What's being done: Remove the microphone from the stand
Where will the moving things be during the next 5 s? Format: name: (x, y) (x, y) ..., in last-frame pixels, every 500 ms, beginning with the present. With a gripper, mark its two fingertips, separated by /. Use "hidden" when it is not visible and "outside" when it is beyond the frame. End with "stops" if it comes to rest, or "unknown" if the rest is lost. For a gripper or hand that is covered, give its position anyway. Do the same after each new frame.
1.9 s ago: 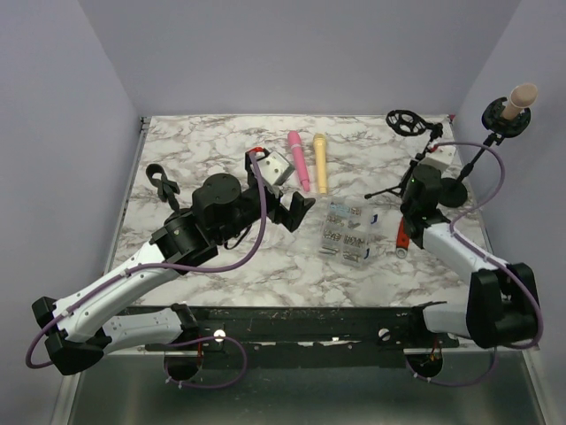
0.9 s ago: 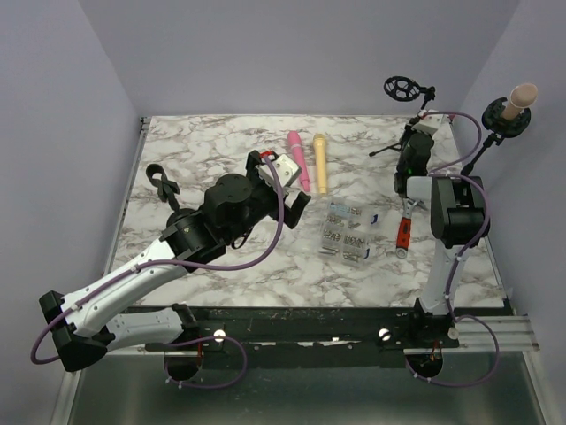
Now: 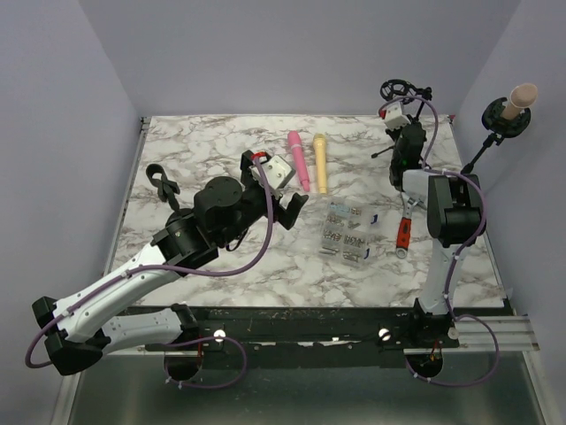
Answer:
black tripod microphone stand: (409, 126) (409, 126) (409, 126) (409, 126) (409, 126) (409, 126) (409, 126) (409, 126) (412, 124) (398, 121) (398, 121)
robot's right gripper: (412, 125)/(418, 123) (404, 129)/(418, 118) (401, 138)/(427, 129) (399, 136)/(421, 149) (411, 120)/(423, 137) (410, 116)/(421, 129) (409, 118)/(420, 129) (409, 122)/(418, 130) (412, 122)/(417, 125) (401, 121)/(407, 121) (405, 126)/(411, 125)

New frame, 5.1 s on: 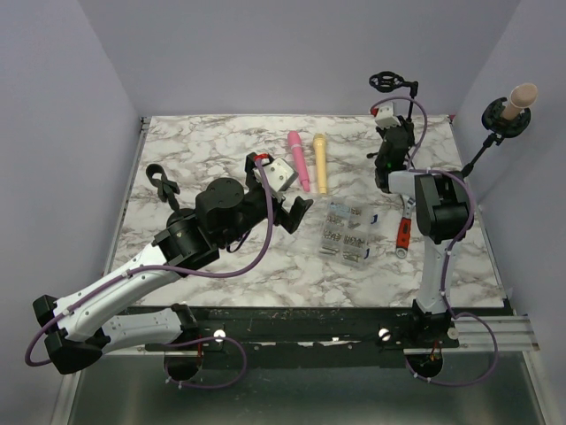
black tripod microphone stand: (399, 121) (404, 127) (405, 131) (405, 132) (405, 132) (405, 132) (405, 132) (405, 132) (404, 131) (392, 123) (385, 116)
robot's left gripper: (283, 172)/(312, 200) (283, 172)/(312, 200) (284, 173)/(313, 201) (284, 173)/(313, 201) (284, 173)/(313, 202) (285, 174)/(314, 202) (286, 174)/(314, 202) (286, 174)/(315, 203) (287, 175)/(315, 203) (287, 169)/(317, 197) (272, 166)/(303, 189)
robot's right gripper: (405, 127)/(411, 126) (403, 145)/(416, 142) (401, 147)/(424, 147) (416, 107)/(436, 112) (431, 92)/(436, 93) (430, 94)/(437, 95) (424, 87)/(446, 93) (417, 112)/(434, 115) (415, 118)/(426, 120) (401, 108)/(404, 108) (390, 101)/(393, 100)

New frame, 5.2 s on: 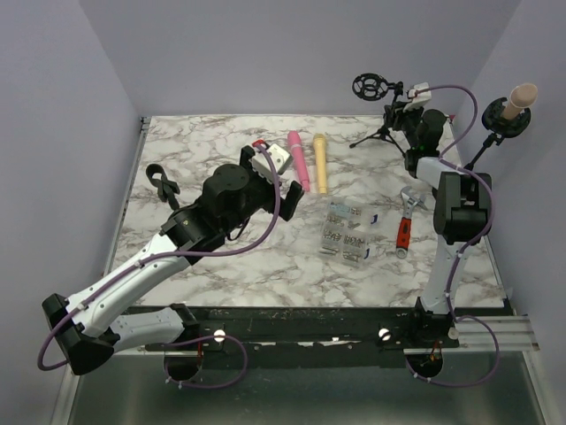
robot's left gripper: (273, 167)/(303, 191) (274, 170)/(304, 193) (277, 172)/(307, 196) (279, 173)/(308, 196) stops
robot's right gripper: (386, 106)/(398, 103) (389, 109)/(412, 114) (386, 113)/(393, 125) (387, 111)/(392, 121) (389, 108)/(392, 115) (390, 110)/(392, 114) (389, 110)/(394, 113) (386, 112)/(393, 112) (381, 114)/(391, 110) (376, 106)/(396, 104) (379, 124)/(401, 126)

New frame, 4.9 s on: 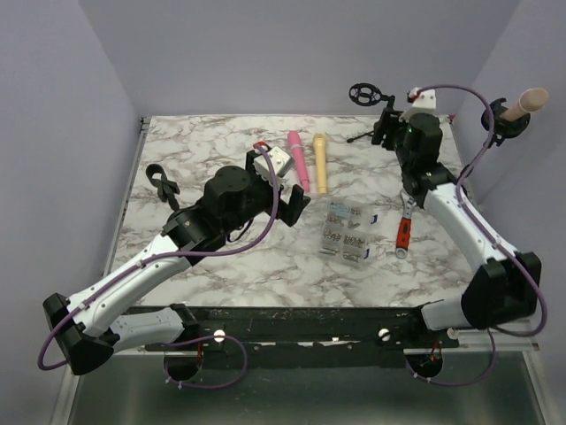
peach microphone: (524, 104) (524, 104) (524, 104) (524, 104) (524, 104) (523, 104) (520, 103) (518, 99) (517, 93) (518, 73) (477, 46)
robot's left gripper: (282, 175)/(310, 198) (280, 174)/(309, 198) (287, 146)/(310, 180) (282, 183)/(306, 212) (280, 171)/(307, 198) (285, 166)/(312, 192) (284, 168)/(311, 194) (283, 168)/(311, 194) (282, 169)/(309, 195) (276, 173)/(304, 199) (257, 160)/(289, 182)
robot's right gripper: (378, 123)/(401, 125) (407, 152)/(433, 161) (422, 152)/(448, 166) (473, 135)/(501, 155) (492, 114)/(521, 135) (505, 95)/(535, 116) (510, 84)/(542, 105) (514, 82)/(539, 97) (518, 80)/(537, 92) (534, 55)/(558, 67) (482, 24)/(508, 26)

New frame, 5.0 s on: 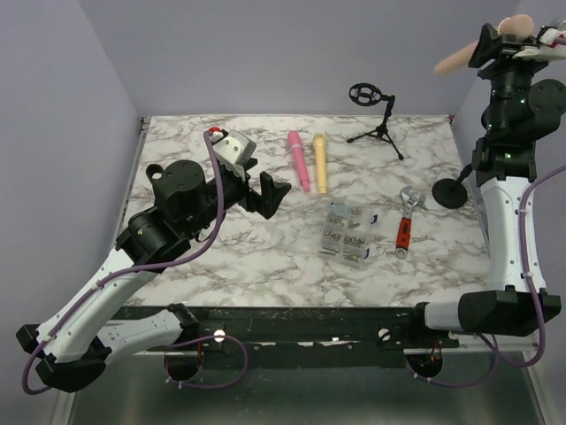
peach microphone: (486, 43) (336, 91) (333, 135) (341, 144) (335, 153) (331, 161) stops
yellow microphone: (321, 163) (321, 163) (321, 163) (321, 163) (320, 163) (318, 163) (316, 163) (313, 163) stops
robot's left gripper: (258, 161)/(290, 184) (250, 153)/(283, 172) (246, 160)/(278, 179) (247, 159)/(280, 178) (246, 159)/(279, 178) (244, 158)/(277, 178) (244, 158)/(277, 178) (244, 158)/(277, 178) (246, 159)/(278, 178) (250, 161)/(282, 180) (254, 163)/(285, 183)
robot's right gripper: (487, 24)/(514, 27) (339, 69)/(354, 69) (329, 115)/(345, 115) (337, 120)/(353, 119) (329, 134)/(344, 133) (325, 139)/(339, 137) (325, 142)/(340, 141) (320, 146)/(337, 144) (314, 145)/(336, 141) (333, 138)/(361, 135) (403, 149)/(431, 161)

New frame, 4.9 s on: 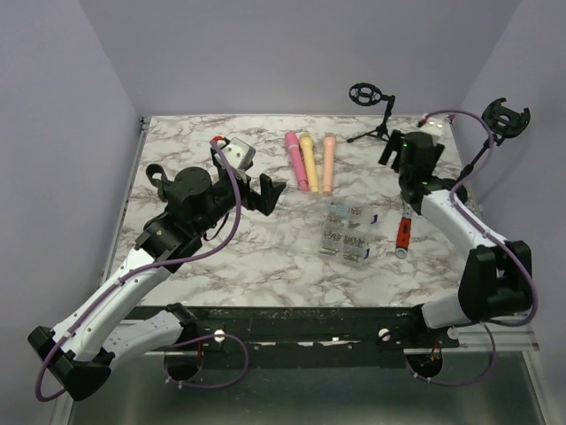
black round-base microphone stand: (481, 153) (481, 153) (481, 153) (481, 153) (480, 153) (478, 152) (479, 153) (478, 155) (475, 162) (470, 167) (467, 166)
robot's left gripper: (254, 163)/(285, 183) (259, 166)/(289, 186) (263, 169)/(292, 190) (276, 177)/(302, 204) (274, 175)/(301, 202) stops
robot's right gripper: (388, 151)/(416, 160) (486, 144)/(501, 171) (496, 154)/(501, 179) (485, 139)/(493, 160) (498, 122)/(506, 140) (496, 128)/(502, 137) (494, 132)/(500, 141) (495, 134)/(501, 143) (493, 141)/(499, 150) (478, 160)/(485, 169) (458, 150)/(477, 167)

